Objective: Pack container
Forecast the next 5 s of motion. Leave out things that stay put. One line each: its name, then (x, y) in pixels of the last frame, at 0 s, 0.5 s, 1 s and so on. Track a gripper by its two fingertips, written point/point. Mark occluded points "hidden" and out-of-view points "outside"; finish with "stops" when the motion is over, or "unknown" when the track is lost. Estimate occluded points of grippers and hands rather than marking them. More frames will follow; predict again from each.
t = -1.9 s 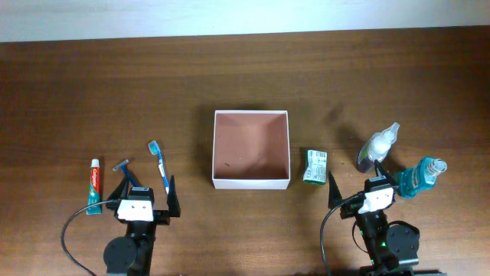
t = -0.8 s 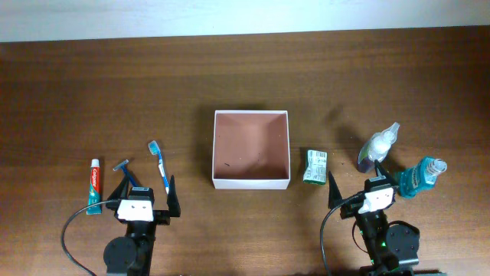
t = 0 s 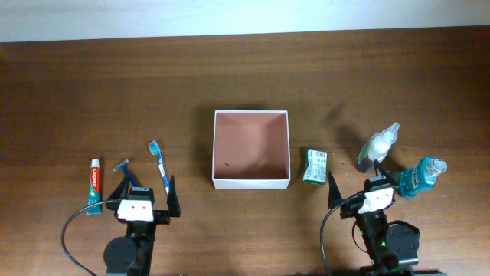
robot's left gripper: (130, 175)/(171, 177) (122, 174)/(166, 175) (116, 159)/(162, 161) (130, 162)/(173, 165) stops
robot's right gripper: (331, 172)/(370, 163) (334, 171)/(373, 164) (340, 149)/(382, 147) (363, 134)/(406, 142) (367, 140)/(405, 152) (362, 141)/(398, 152) (368, 142)/(393, 150) (368, 146)/(390, 153) (370, 147)/(387, 153) (372, 147)/(385, 151) (374, 146)/(384, 150)

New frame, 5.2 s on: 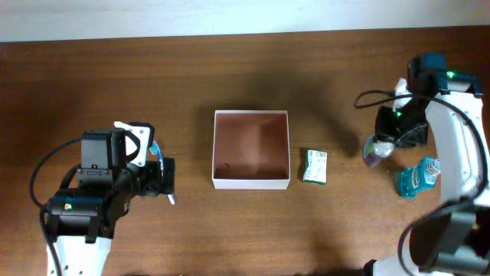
clear pump bottle with purple liquid: (383, 141) (312, 112) (249, 122) (239, 125) (234, 127) (229, 128) stops
robot's right gripper: (375, 140)/(386, 143) (294, 117)/(307, 115) (241, 128)/(252, 126) (233, 128)/(243, 127) (225, 130)/(236, 130) (218, 131)/(240, 129) (252, 101)/(291, 99) (412, 110)/(457, 133) (413, 155)/(451, 177) (410, 165)/(437, 179) (414, 168)/(432, 176)

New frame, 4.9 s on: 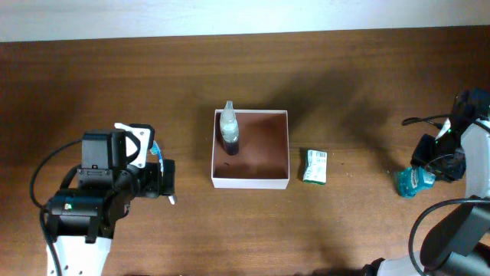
teal mouthwash bottle: (420, 177) (417, 177) (417, 177) (392, 130) (300, 120) (265, 124) (257, 127) (249, 135) stops
robot's right gripper: (414, 167)/(432, 177) (415, 168)/(425, 173) (414, 167)/(423, 172) (399, 132)/(410, 136) (285, 120)/(296, 119) (258, 119)/(268, 118) (253, 120)/(262, 119) (240, 123)/(259, 121) (242, 128)/(263, 125) (263, 104)/(293, 97) (323, 123)/(361, 127)

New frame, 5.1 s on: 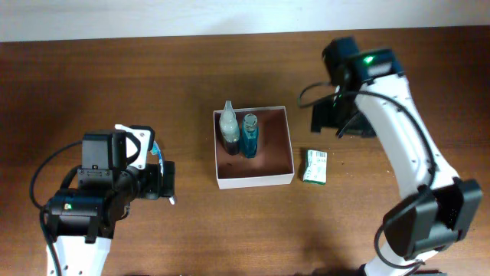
small green and white packet: (315, 166) (315, 166) (315, 166) (319, 167) (320, 167) (319, 164) (313, 131) (274, 115) (268, 125) (269, 141) (270, 144)
robot's right gripper: (320, 132)/(356, 135) (304, 165)/(336, 167) (304, 175)/(335, 177) (309, 174)/(328, 176) (312, 174)/(324, 176) (313, 174)/(324, 175) (313, 142)/(324, 143) (268, 115)/(279, 113) (265, 125)/(276, 123) (264, 125)/(283, 122) (321, 125)/(328, 126)

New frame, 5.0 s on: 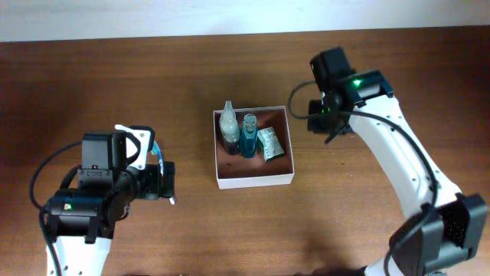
blue and white toothbrush: (162, 172) (162, 172) (162, 172) (162, 172) (162, 172) (162, 172) (162, 172) (164, 171) (166, 171) (176, 123) (259, 141)
robot's left gripper: (131, 169)/(173, 171) (131, 169)/(173, 171) (131, 169)/(173, 171) (131, 169)/(173, 171) (131, 162)/(173, 163) (149, 168)/(184, 160) (154, 180)/(187, 171) (165, 176)/(172, 174) (169, 174)/(169, 174) (177, 121)/(177, 121) (252, 145)/(252, 145)
robot's right gripper: (322, 129)/(328, 129) (304, 165)/(310, 165) (293, 168)/(298, 168) (313, 153)/(323, 153) (365, 153)/(404, 161) (375, 178)/(417, 186) (373, 176)/(414, 184) stops

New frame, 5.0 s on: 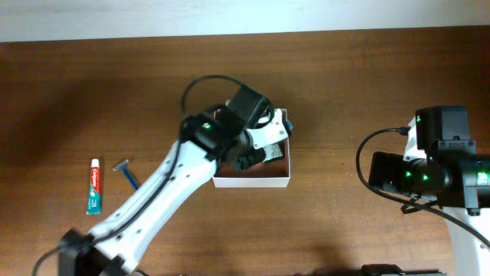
blue and white toothbrush: (259, 141) (256, 158) (251, 170) stops
blue disposable razor: (129, 177) (129, 177) (129, 177) (129, 177) (129, 177) (129, 177) (130, 178) (132, 176) (161, 164) (199, 155) hidden
robot's left gripper: (252, 145)/(252, 145) (251, 153)/(252, 158) (229, 142)/(244, 167) (105, 132)/(150, 129) (107, 185)/(140, 169) (117, 188)/(149, 173) (127, 186)/(138, 181) (133, 184)/(134, 183) (151, 141)/(153, 140) (230, 143)/(231, 144) (234, 149)/(243, 162)

